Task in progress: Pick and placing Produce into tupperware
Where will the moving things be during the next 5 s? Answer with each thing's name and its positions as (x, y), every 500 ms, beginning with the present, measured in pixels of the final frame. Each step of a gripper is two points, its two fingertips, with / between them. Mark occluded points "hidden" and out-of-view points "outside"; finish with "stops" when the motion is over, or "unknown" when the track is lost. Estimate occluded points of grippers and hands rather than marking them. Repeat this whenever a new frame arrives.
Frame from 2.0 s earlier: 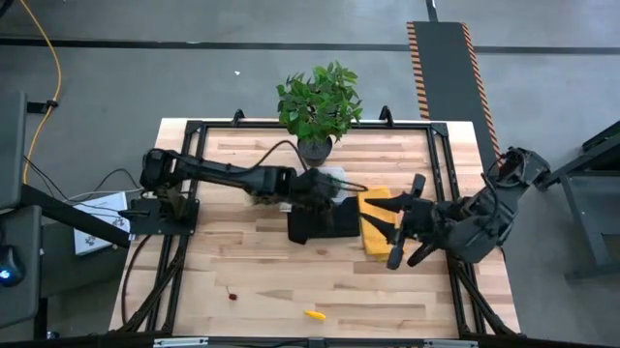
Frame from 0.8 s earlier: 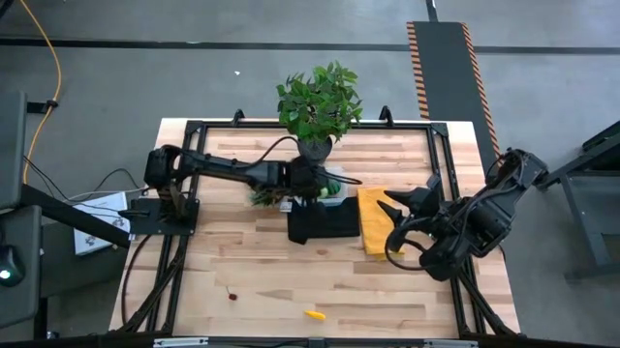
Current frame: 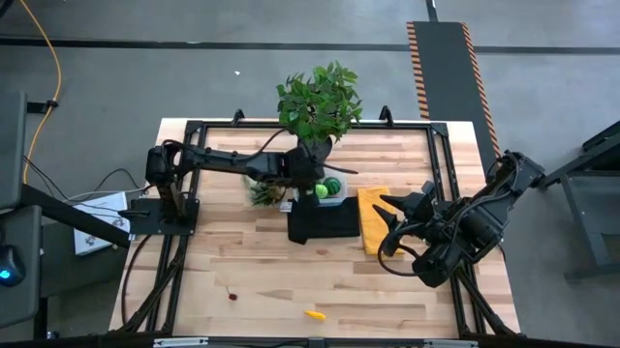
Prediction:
robot's left gripper: (313, 179)/(313, 179) (315, 181)/(315, 182) (316, 183)/(317, 186) (319, 206)/(319, 207) (308, 261)/(308, 261) (246, 290)/(246, 290) (212, 300)/(212, 305) (213, 299)/(214, 311) (216, 299)/(217, 309) (223, 296)/(223, 306) (231, 288)/(231, 298)
robot's right gripper: (373, 205)/(379, 197) (373, 204)/(379, 197) (373, 204)/(379, 196) (373, 205)/(379, 197) (372, 228)/(377, 219) (353, 251)/(356, 241) (341, 259)/(343, 248) stops

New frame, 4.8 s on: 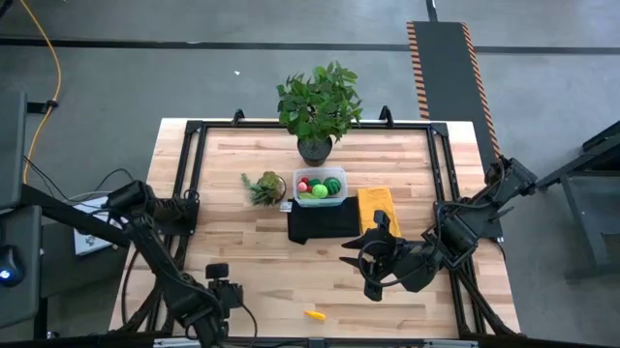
robot's left gripper: (230, 293)/(230, 303) (228, 280)/(228, 290) (222, 267)/(224, 275) (229, 285)/(229, 291) (230, 285)/(228, 297) (230, 291)/(228, 305) (232, 291)/(230, 305) stops

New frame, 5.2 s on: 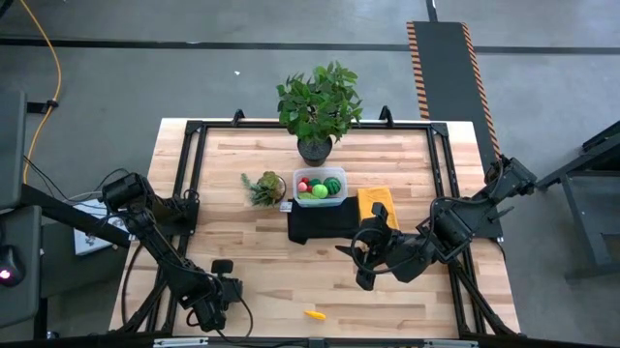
robot's left gripper: (232, 294)/(231, 300) (233, 297)/(233, 301) (248, 301)/(247, 304) (274, 283)/(273, 287) (297, 255)/(297, 259) (306, 226)/(307, 229) (314, 204)/(315, 208) (312, 186)/(313, 189) (311, 181)/(312, 184) (308, 185)/(308, 189) (305, 177)/(306, 180)
robot's right gripper: (335, 246)/(338, 236) (335, 246)/(338, 236) (335, 245)/(338, 235) (329, 247)/(332, 237) (325, 248)/(327, 237) (350, 225)/(353, 214) (363, 213)/(366, 203) (375, 188)/(380, 179) (376, 180)/(382, 172) stops

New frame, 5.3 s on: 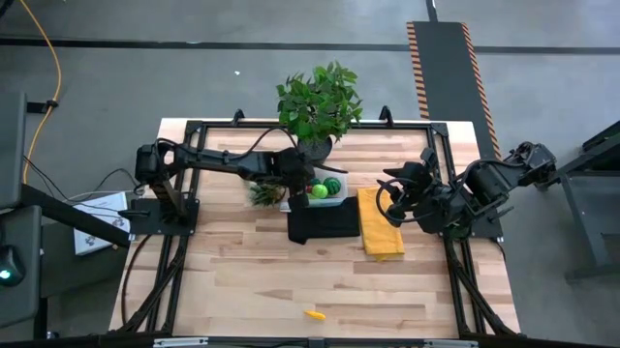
robot's left gripper: (305, 178)/(306, 181) (306, 181)/(307, 187) (309, 187)/(310, 193) (311, 195)/(311, 198) (329, 197)/(329, 200) (336, 222)/(336, 225) (309, 252)/(309, 256) (276, 290)/(277, 293) (246, 301)/(246, 305) (237, 294)/(238, 298) (235, 288)/(236, 292)
robot's right gripper: (377, 180)/(382, 172) (377, 180)/(382, 172) (377, 180)/(383, 172) (377, 178)/(383, 170) (378, 177)/(384, 168) (382, 196)/(387, 187) (402, 244)/(404, 234) (368, 312)/(368, 301) (323, 311)/(323, 302) (308, 300)/(310, 290) (315, 308)/(317, 299)

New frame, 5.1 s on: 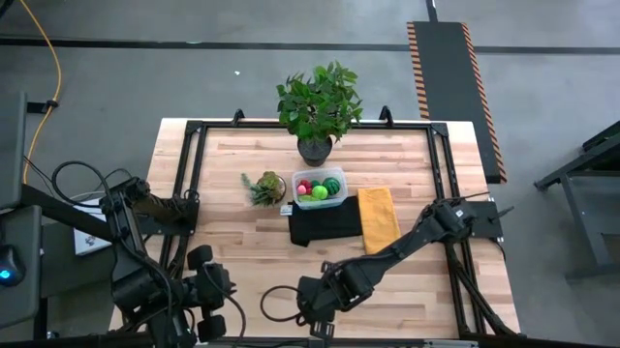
robot's left gripper: (234, 286)/(235, 290) (234, 286)/(235, 289) (234, 285)/(234, 289) (233, 283)/(233, 287) (232, 284)/(233, 287) (232, 284)/(233, 287) (232, 284)/(233, 287) (229, 286)/(230, 290) (229, 286)/(230, 290) (233, 284)/(233, 287) (245, 272)/(246, 275)
robot's right gripper: (316, 310)/(317, 301) (313, 324)/(315, 313) (317, 318)/(319, 306) (316, 324)/(317, 312) (317, 322)/(318, 311) (315, 315)/(316, 311) (308, 310)/(308, 309) (295, 297)/(295, 296) (310, 274)/(311, 273) (345, 247)/(346, 245) (371, 219)/(372, 218)

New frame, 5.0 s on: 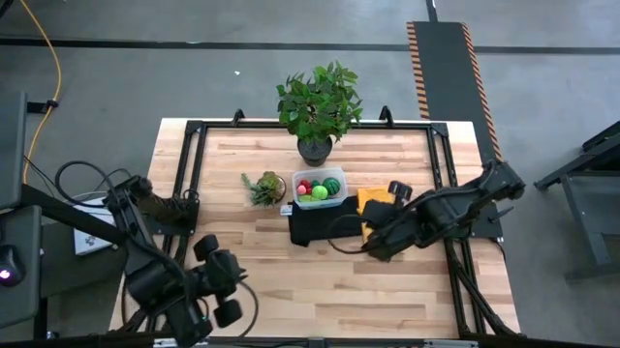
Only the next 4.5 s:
yellow toy corn: hidden hidden hidden (355, 201) (352, 195) (334, 189) (329, 184) stops
robot's left gripper: (245, 272)/(246, 275) (259, 252)/(261, 256) (268, 233)/(270, 236) (278, 201)/(280, 204) (283, 207)/(285, 210) (263, 202)/(264, 204) (253, 202)/(254, 204) stops
robot's right gripper: (371, 219)/(372, 218) (390, 211)/(390, 210) (370, 221)/(371, 220) (357, 203)/(357, 202) (353, 199)/(354, 198) (338, 195)/(339, 194) (328, 191)/(329, 190) (328, 189)/(329, 188) (329, 187)/(330, 186) (336, 185)/(337, 184)

